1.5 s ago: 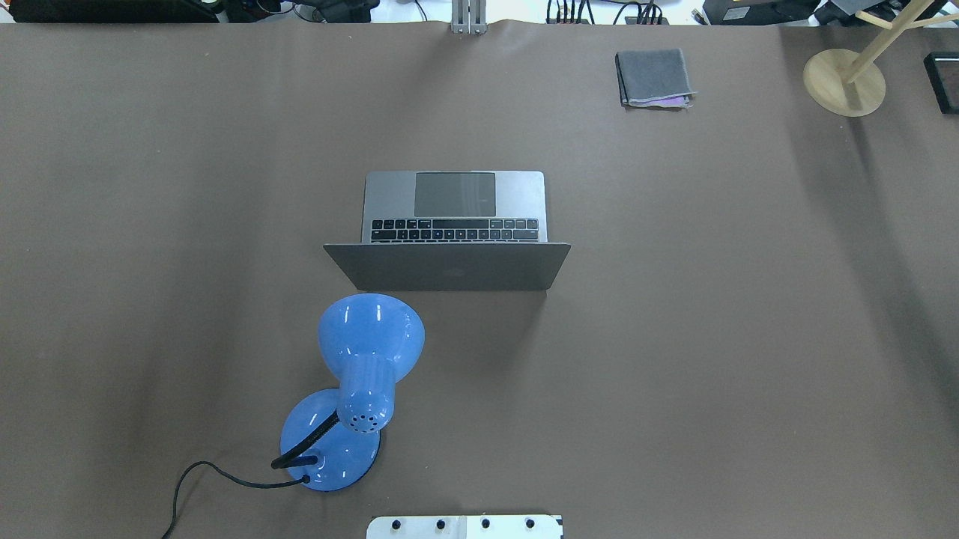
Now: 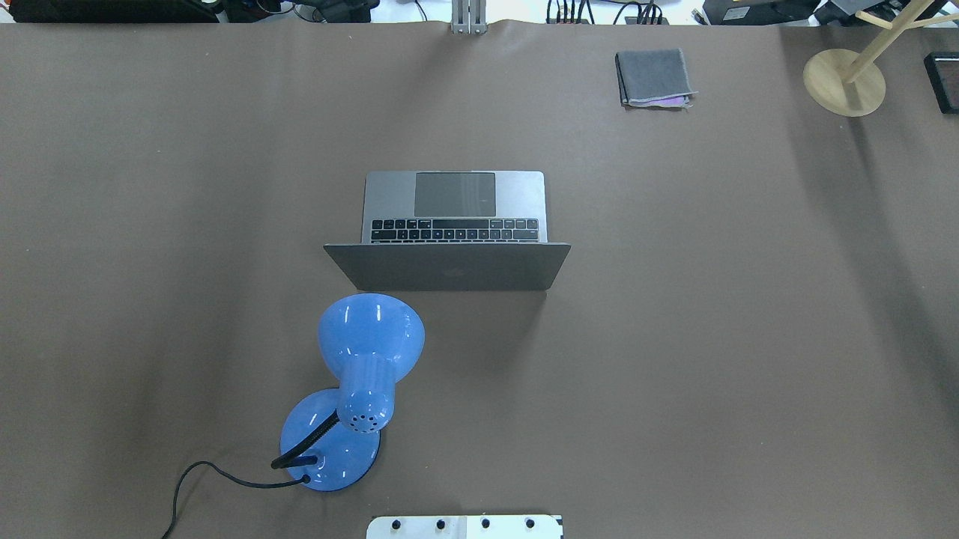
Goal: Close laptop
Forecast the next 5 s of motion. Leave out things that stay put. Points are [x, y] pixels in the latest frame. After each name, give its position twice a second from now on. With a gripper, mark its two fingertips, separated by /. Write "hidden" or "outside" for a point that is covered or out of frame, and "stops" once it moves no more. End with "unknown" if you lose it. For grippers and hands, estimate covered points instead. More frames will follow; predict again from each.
robot's left gripper: outside outside outside outside [21, 103]/[78, 96] [158, 147]/[214, 126] [231, 215]/[283, 195] [276, 256]/[316, 241] [309, 280]/[330, 273] [340, 295]/[340, 295] [358, 303]/[358, 303]
robot's right gripper: outside outside outside [892, 137]/[945, 129] [809, 128]/[856, 126] [703, 147]/[753, 160] [628, 212]/[678, 231] [601, 264]/[645, 278] [593, 299]/[612, 305] [587, 328]/[592, 329] [567, 330]/[567, 330]

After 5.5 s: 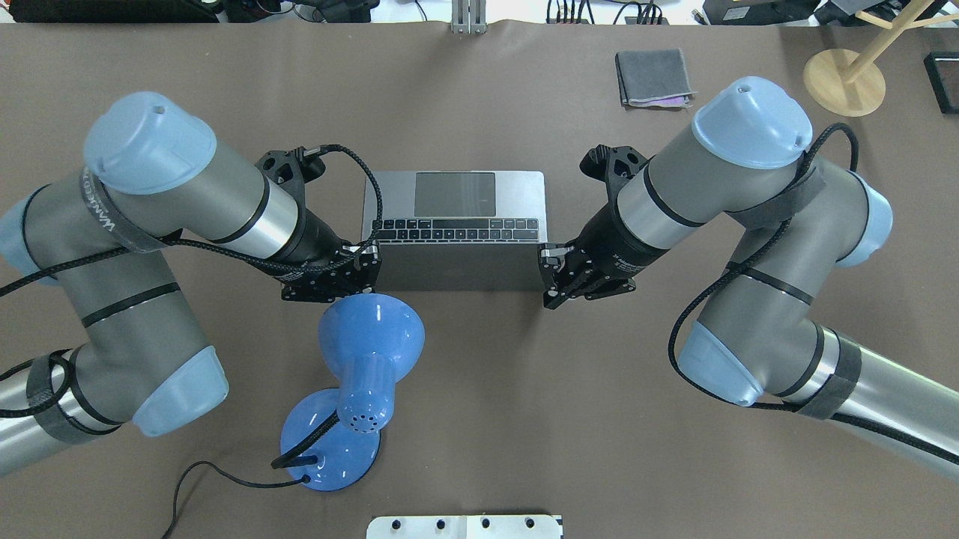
robot's left gripper: [371, 298]/[371, 298] [380, 287]/[380, 287] [382, 261]/[382, 261] [397, 225]/[397, 225] [405, 191]/[405, 191] [407, 182]/[407, 182] [403, 176]/[403, 176] [400, 180]/[400, 180] [377, 159]/[406, 148] [283, 125]/[337, 106] [145, 124]/[208, 109]
robot's right gripper: [547, 302]/[547, 302] [543, 272]/[543, 272] [528, 243]/[528, 243] [516, 202]/[516, 202] [509, 183]/[509, 183] [498, 184]/[498, 184] [497, 183]/[497, 183] [495, 169]/[495, 169] [522, 122]/[528, 124] [627, 70]/[671, 83] [818, 62]/[876, 58]

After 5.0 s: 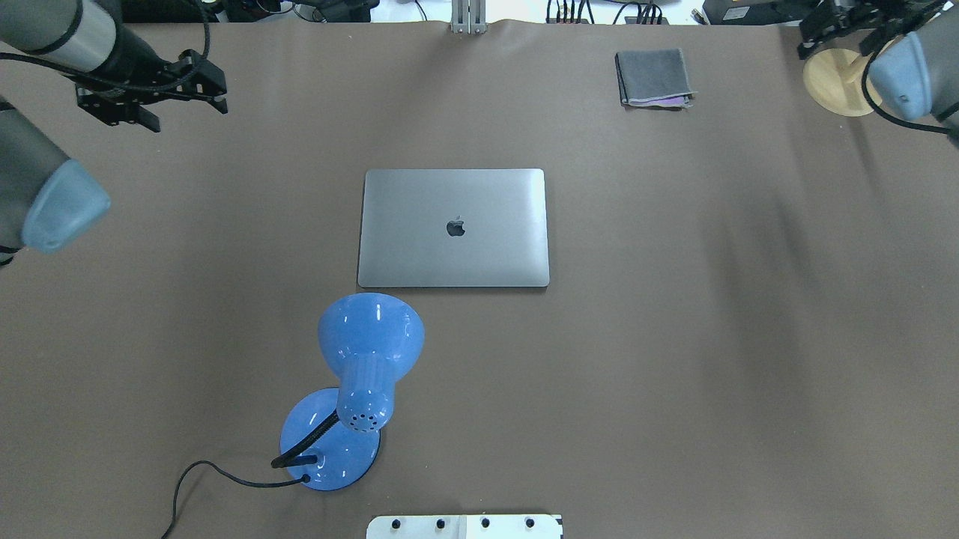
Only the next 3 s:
robot's left gripper: [160, 124]/[222, 108] outside/[63, 136] outside outside outside stops
robot's right gripper: [800, 59]/[858, 55] [916, 144]/outside outside outside outside outside outside

